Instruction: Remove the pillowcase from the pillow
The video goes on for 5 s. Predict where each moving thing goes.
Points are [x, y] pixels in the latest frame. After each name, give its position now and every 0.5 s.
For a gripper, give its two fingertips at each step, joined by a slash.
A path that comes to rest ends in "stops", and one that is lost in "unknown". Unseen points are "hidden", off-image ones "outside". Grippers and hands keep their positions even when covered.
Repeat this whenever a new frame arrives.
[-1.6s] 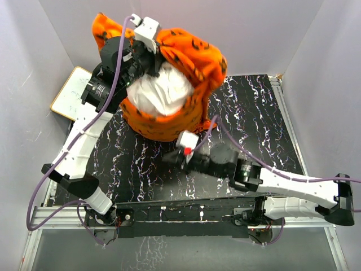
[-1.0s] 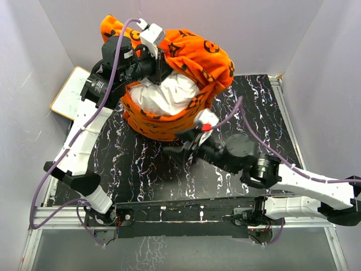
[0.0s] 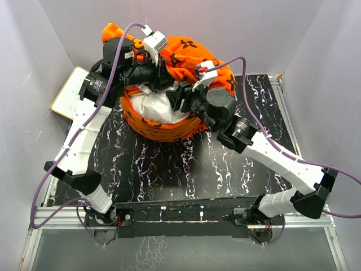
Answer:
orange patterned pillowcase: [169, 85] [169, 85] [168, 85] [172, 84] [175, 84] [174, 86] [171, 87] [171, 93] [169, 97] [166, 93] [165, 93]
white pillow: [166, 93] [166, 93] [166, 93] [169, 93] [172, 92] [172, 94] [170, 95] [170, 100] [167, 104] [164, 100] [164, 100]
robot's left gripper: [179, 81]/[179, 82] [174, 72]/[181, 81] [175, 59]/[187, 80] [181, 55]/[190, 78] [201, 68]/[201, 70] [199, 75]/[200, 76] [184, 62]/[185, 62] [191, 87]/[191, 88] [190, 97]/[191, 98] [186, 99]/[187, 99] [186, 98]/[187, 99]
robot's right gripper: [166, 92]/[176, 89] [169, 96]/[170, 95] [169, 98]/[170, 97] [170, 102]/[171, 102] [174, 100]/[175, 99] [175, 111]/[176, 110] [179, 156]/[179, 155] [171, 132]/[183, 123] [181, 106]/[196, 105] [174, 105]/[183, 105] [177, 104]/[178, 104]

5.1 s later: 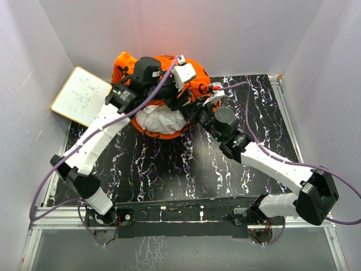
orange patterned pillowcase: [165, 93] [168, 96] [171, 99] [172, 94] [174, 90] [173, 92] [172, 93] [171, 94] [170, 91] [173, 97] [175, 99]
white pillow: [164, 100] [167, 102] [170, 104] [172, 101] [174, 98] [172, 99] [170, 99] [169, 99] [167, 98] [172, 103] [174, 104]
robot's left gripper: [185, 89]/[191, 102] [182, 83]/[187, 103] [197, 94]/[197, 96] [198, 96]/[199, 97] [190, 76]/[191, 77] [191, 85]/[193, 86] [191, 86]/[193, 87] [188, 85]/[189, 86] [188, 81]/[189, 82] [189, 84]/[191, 86] [195, 88]/[197, 90]
robot's right gripper: [177, 105]/[178, 105] [176, 109]/[177, 109] [186, 111]/[187, 110] [184, 115]/[185, 115] [187, 144]/[188, 143] [178, 98]/[195, 95] [180, 106]/[196, 106] [172, 98]/[186, 100] [176, 95]/[177, 95] [182, 109]/[183, 109] [198, 118]/[199, 118]

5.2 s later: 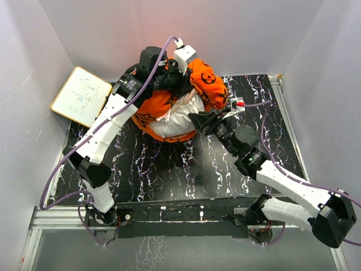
orange patterned pillowcase: [175, 98] [174, 94] [172, 91] [170, 87] [171, 86] [170, 85] [168, 85] [166, 86] [173, 92] [177, 98] [172, 98]
white pillow: [174, 104] [173, 100] [173, 97] [172, 93] [173, 92] [172, 91] [170, 91] [169, 92] [173, 98] [176, 105] [171, 104]
robot's left gripper: [192, 87]/[194, 88] [187, 79]/[198, 92] [172, 90]/[183, 110] [174, 74]/[183, 89] [175, 76]/[178, 80] [176, 80]/[179, 84] [168, 76]/[178, 97] [182, 64]/[188, 76] [193, 66]/[202, 85] [207, 85]/[210, 92] [195, 78]/[198, 80]
robot's right gripper: [189, 113]/[198, 112] [178, 102]/[191, 102] [178, 97]/[187, 96] [183, 92]/[188, 91] [189, 88]/[195, 89] [183, 83]/[189, 85] [175, 87]/[176, 87] [178, 92]/[179, 92] [186, 103]/[187, 103] [187, 115]/[189, 115] [189, 150]/[190, 149]

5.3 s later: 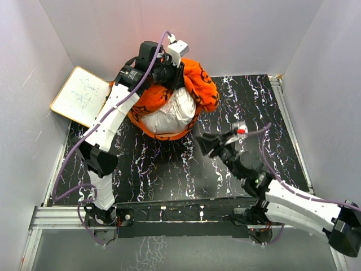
orange patterned pillowcase: [169, 97] [167, 102] [166, 103] [163, 103] [162, 106] [161, 109] [159, 112] [157, 115] [154, 111] [151, 103] [149, 101]
white pillow: [168, 103] [166, 107] [165, 108] [161, 108] [160, 111] [160, 114] [158, 115] [157, 116] [155, 113] [153, 107] [153, 105]
robot's left gripper: [183, 82]/[185, 84] [184, 96]/[186, 97] [183, 97]/[185, 98] [179, 97]/[182, 98] [180, 108]/[182, 109] [181, 114]/[183, 115] [176, 107]/[182, 117] [185, 124]/[187, 139] [170, 110]/[176, 132] [162, 103]/[169, 123] [149, 93]/[158, 113]
robot's right gripper: [196, 136]/[202, 133] [175, 118]/[184, 104] [177, 118]/[184, 99] [170, 109]/[171, 108] [164, 128]/[165, 127] [177, 141]/[178, 140] [175, 150]/[175, 149] [176, 161]/[176, 160] [178, 141]/[178, 141] [167, 119]/[168, 118] [171, 114]/[171, 113]

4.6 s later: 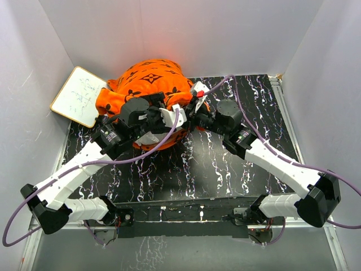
orange patterned pillowcase: [151, 102] [149, 101] [151, 102] [147, 97] [143, 94] [149, 93] [154, 92] [149, 87] [141, 81] [138, 77] [143, 70]
white pillow: [153, 106] [152, 104] [154, 106] [151, 102] [148, 98] [151, 98] [154, 98] [150, 94] [145, 89] [143, 85] [146, 78]
robot's left gripper: [157, 95]/[165, 116] [145, 92]/[154, 112] [133, 90]/[147, 112] [131, 108]/[142, 130] [138, 102]/[144, 121] [135, 83]/[143, 101] [133, 58]/[150, 78] [139, 52]/[157, 73] [131, 72]/[146, 91] [123, 64]/[137, 82] [125, 47]/[138, 62]
robot's right gripper: [168, 116]/[169, 115] [170, 113]/[170, 113] [171, 107]/[171, 107] [165, 94]/[165, 94] [163, 88]/[163, 87] [168, 86]/[168, 85] [172, 89]/[172, 89] [160, 76]/[161, 76] [154, 68]/[155, 67] [160, 71]/[160, 70] [165, 70]/[166, 69]

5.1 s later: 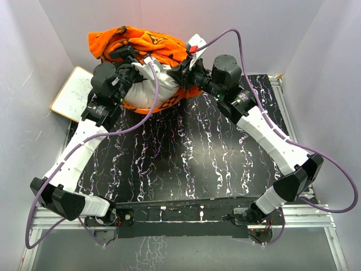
orange patterned pillowcase: [145, 68] [133, 63] [134, 67] [139, 72] [141, 75] [142, 79] [143, 80] [144, 82] [144, 82] [143, 77] [141, 68]
white pillow: [148, 76] [135, 70] [135, 73] [138, 79] [140, 82] [143, 85] [145, 87] [146, 88] [147, 88] [145, 83] [142, 75]
robot's left gripper: [125, 43]/[138, 59] [103, 33]/[120, 45] [127, 56]/[130, 59] [133, 62]/[136, 64] [132, 66]/[135, 69] [116, 70]/[133, 86] [113, 64]/[130, 79] [127, 78]/[140, 97] [123, 75]/[136, 91] [117, 60]/[132, 73] [108, 34]/[115, 38]
robot's right gripper: [167, 71]/[167, 70] [177, 78]/[178, 77] [159, 92]/[162, 85] [129, 97]/[135, 78] [131, 81]/[135, 73] [137, 80]/[137, 80] [142, 84]/[143, 83] [147, 84]/[148, 84] [147, 88]/[147, 87] [148, 86]/[148, 85] [154, 98]/[154, 97]

